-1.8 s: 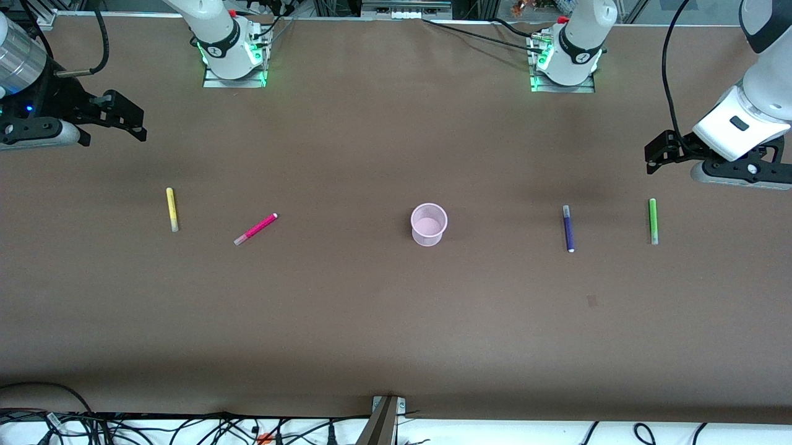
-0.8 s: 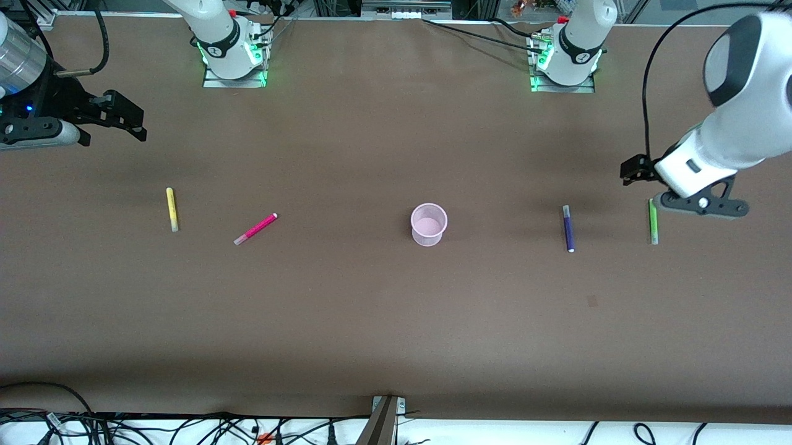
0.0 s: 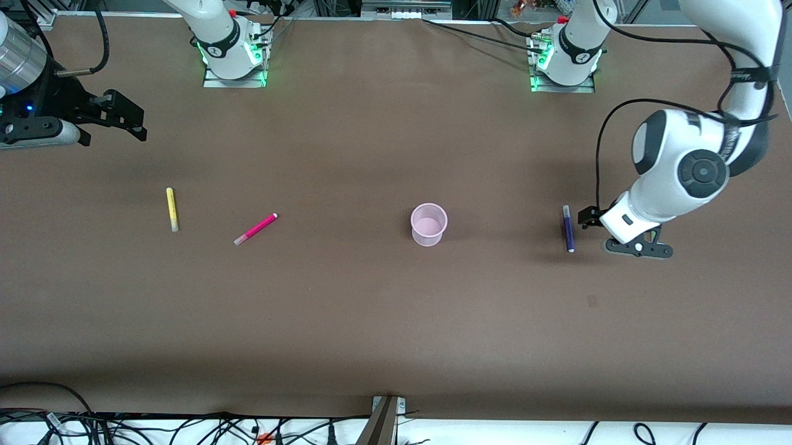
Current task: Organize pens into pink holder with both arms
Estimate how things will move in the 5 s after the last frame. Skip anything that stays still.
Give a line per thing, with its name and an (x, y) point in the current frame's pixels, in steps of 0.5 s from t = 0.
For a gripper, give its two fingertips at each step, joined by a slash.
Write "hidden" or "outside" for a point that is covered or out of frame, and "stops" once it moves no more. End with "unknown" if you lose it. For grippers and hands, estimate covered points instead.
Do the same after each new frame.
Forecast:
dark blue pen: (568, 229) (568, 229) (568, 229) (568, 229) (571, 221) (544, 210) (488, 213) (452, 220) (436, 220) (423, 222) (424, 222)
robot's left gripper: (585, 225)/(622, 229) (560, 239)/(593, 241) (559, 242)/(581, 245) (565, 242)/(577, 243) (567, 242)/(573, 243) (549, 224)/(557, 225) (469, 221)/(475, 226) (425, 215)/(428, 222) (411, 214)/(412, 221) (409, 207)/(409, 221) (421, 191)/(424, 231)
robot's right gripper: (91, 141)/(143, 137) (91, 141)/(142, 137) (91, 141)/(142, 137) (91, 141)/(142, 137) (92, 141)/(143, 137) (92, 141)/(143, 137) (96, 141)/(147, 136) (95, 140)/(147, 136) (94, 140)/(146, 136) (117, 172)/(164, 169) (178, 212)/(217, 215)

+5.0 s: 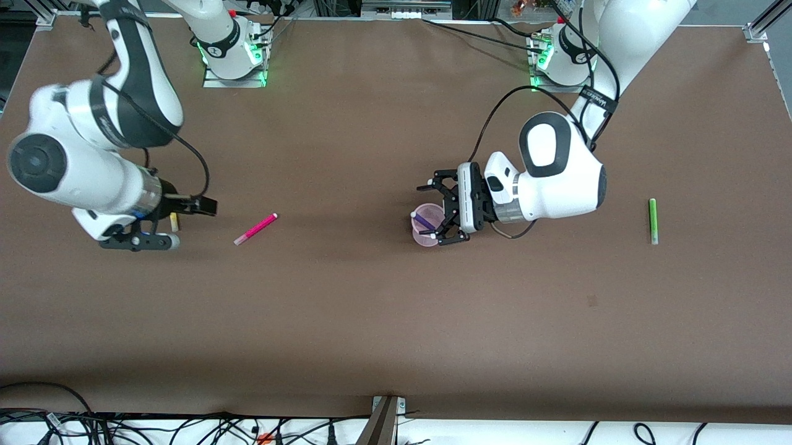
pink pen: (256, 229) (256, 229) (256, 229) (257, 230) (259, 231) (277, 225) (345, 203) (402, 197) (429, 199) (431, 208) (433, 217)
robot's left gripper: (420, 193)/(422, 232) (461, 180)/(469, 218) (507, 172)/(535, 198) (561, 197)/(601, 211) (598, 205)/(646, 214) (609, 189)/(660, 196) (662, 174)/(714, 174) (658, 165)/(709, 164) stops
robot's right gripper: (171, 210)/(211, 212) (228, 220)/(255, 237) (252, 217)/(273, 235) (258, 212)/(275, 226) (269, 215)/(273, 218) (291, 204)/(296, 208) (362, 184)/(365, 190) (417, 173)/(419, 180) (458, 178)/(460, 184) (455, 191)/(457, 197) (451, 194)/(454, 204)

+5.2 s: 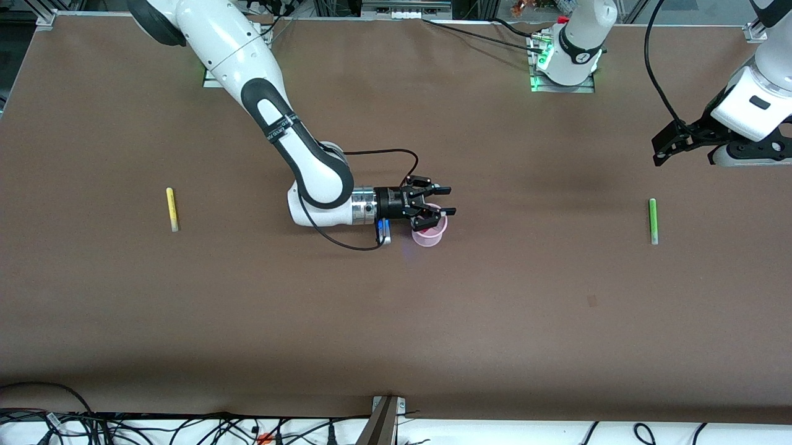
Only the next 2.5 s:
robot's right gripper: (450, 191)/(454, 209) (422, 203)/(434, 229) (344, 209)/(368, 223) (240, 188)/(275, 190) (141, 145)/(190, 143) (134, 132)/(185, 129)

